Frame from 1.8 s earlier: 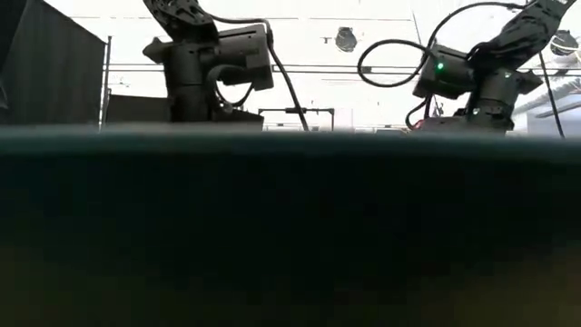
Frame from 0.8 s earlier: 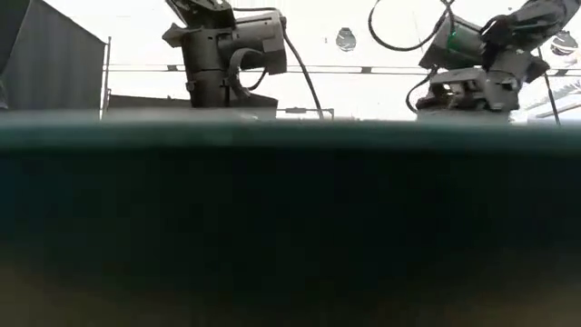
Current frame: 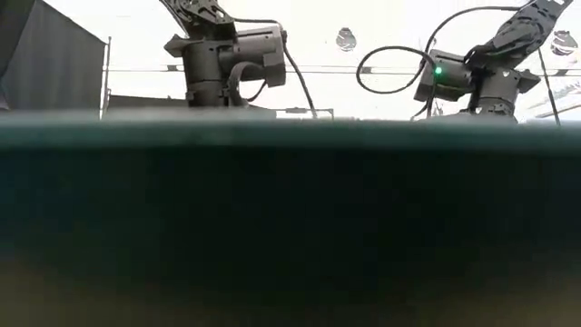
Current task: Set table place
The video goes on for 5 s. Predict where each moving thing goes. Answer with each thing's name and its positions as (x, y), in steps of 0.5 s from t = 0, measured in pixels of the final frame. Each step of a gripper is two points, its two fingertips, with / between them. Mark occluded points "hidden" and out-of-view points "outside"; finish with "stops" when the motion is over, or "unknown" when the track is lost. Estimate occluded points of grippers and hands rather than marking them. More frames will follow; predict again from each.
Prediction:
teal plate: (290, 223) (290, 223) (290, 223) (290, 223) (290, 223) (290, 223) (292, 227) (295, 236) stops
left gripper: (225, 223)/(234, 222) (225, 219)/(234, 217) (216, 205)/(227, 204) (193, 178)/(210, 178) (157, 212)/(183, 210) (143, 222)/(173, 219) (140, 232)/(170, 228) (146, 235)/(174, 232) (149, 234)/(170, 231) (150, 231)/(165, 229) (165, 229)/(172, 227)
right gripper: (463, 215)/(474, 217) (439, 215)/(452, 217) (408, 191)/(423, 197) (366, 131)/(385, 146) (284, 116)/(295, 137) (234, 163)/(257, 174) (258, 191)/(277, 193) (253, 184)/(266, 187) (253, 182)/(264, 184) stops

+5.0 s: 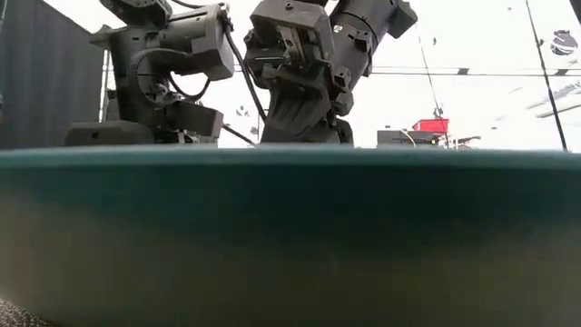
teal plate: (296, 238) (296, 238) (296, 238) (296, 238) (296, 238) (296, 238) (296, 238) (296, 238) (296, 238) (299, 233) (306, 223)
white napkin: hidden (265, 177) hidden hidden hidden (210, 181) (192, 182) hidden hidden hidden hidden
left gripper: (165, 229)/(172, 227) (206, 170)/(213, 168) (196, 160)/(203, 158) (174, 162)/(181, 160) (160, 159)/(167, 157) (154, 148)/(161, 146) (139, 156)/(147, 154) (165, 165)/(173, 164) (157, 202)/(165, 200) (135, 226)/(147, 224) (118, 230)/(141, 226)
right gripper: (256, 180)/(264, 182) (233, 162)/(241, 164) (245, 157)/(253, 160) (265, 156)/(273, 158) (293, 150)/(302, 153) (349, 136)/(359, 139) (380, 147)/(389, 149) (390, 177)/(400, 179) (410, 204)/(420, 206) (413, 213)/(423, 215) (392, 212)/(404, 214)

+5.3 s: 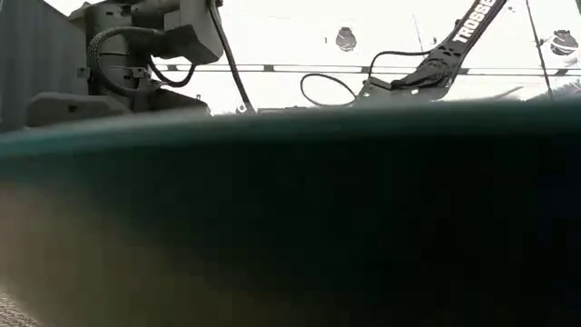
left gripper: (113, 228)/(147, 223) (126, 183)/(163, 182) (73, 138)/(100, 133) (22, 186)/(73, 177) (11, 230)/(70, 218) (20, 245)/(65, 234) (34, 242)/(59, 235) (64, 221)/(76, 217) (104, 181)/(114, 177) (131, 143)/(140, 139) (154, 117)/(162, 114)
right gripper: (369, 208)/(383, 211) (333, 144)/(348, 157) (310, 54)/(313, 75) (204, 83)/(219, 108) (164, 64)/(185, 94) (169, 72)/(188, 102) (170, 72)/(190, 102) (170, 71)/(192, 100) (180, 80)/(200, 107) (199, 99)/(213, 122) (187, 108)/(212, 132)

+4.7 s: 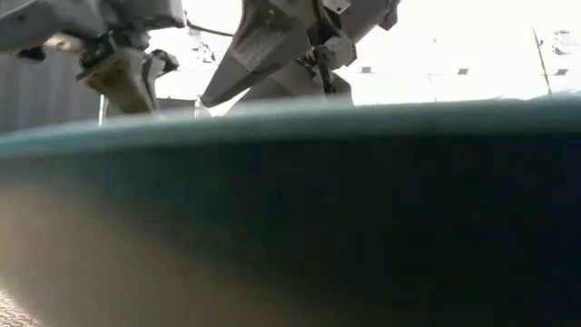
white napkin: hidden (220, 141) (231, 140) (234, 141) (247, 137) (261, 138) (277, 137) (292, 143) hidden hidden hidden
left gripper: (148, 122)/(157, 118) (159, 114)/(166, 111) (173, 115)/(181, 112) (175, 115)/(182, 112) (176, 115)/(183, 112) (186, 114)/(193, 110) (219, 111)/(225, 108) (241, 122)/(247, 119) (254, 141)/(259, 138) (258, 149)/(264, 146) (257, 150)/(264, 147)
right gripper: (202, 102)/(217, 124) (176, 113)/(209, 136) (186, 129)/(212, 150) (200, 148)/(214, 157) (202, 127)/(211, 132) (274, 122)/(282, 124) (310, 109)/(318, 110) (329, 116)/(335, 117) (342, 141)/(349, 142) (346, 155)/(352, 156) (344, 159)/(351, 160)

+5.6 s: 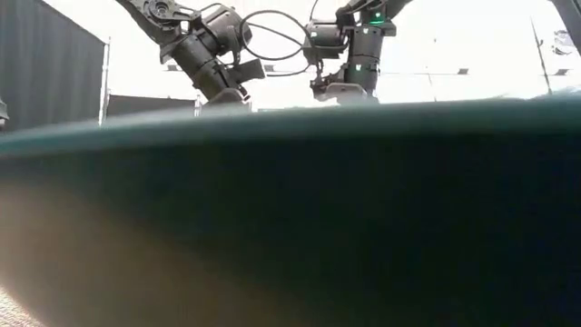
left gripper: (256, 151)/(264, 147) (246, 164)/(259, 161) (242, 178)/(256, 174) (243, 188)/(258, 184) (243, 188)/(257, 184) (241, 187)/(255, 183) (236, 182)/(251, 178) (242, 178)/(257, 174) (255, 175)/(269, 171) (263, 183)/(277, 179) (264, 192)/(278, 188)
right gripper: (341, 164)/(350, 165) (349, 163)/(359, 164) (350, 170)/(361, 170) (341, 188)/(352, 189) (332, 207)/(342, 207) (333, 203)/(340, 204) (335, 177)/(341, 178) (391, 171)/(397, 172) (388, 181)/(394, 182) (393, 181)/(400, 182) (394, 180)/(400, 181)

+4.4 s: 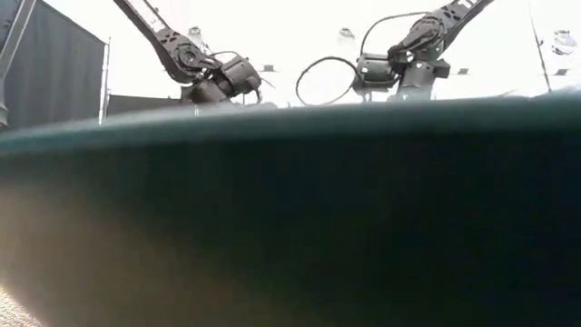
left gripper: (263, 181)/(277, 177) (264, 190)/(278, 186) (266, 198)/(279, 195) (269, 205)/(278, 202) (273, 199)/(279, 196) (273, 199)/(279, 196) (273, 200)/(279, 197) (273, 193)/(279, 191) (280, 184)/(286, 181) (287, 174)/(293, 171) (287, 180)/(293, 177)

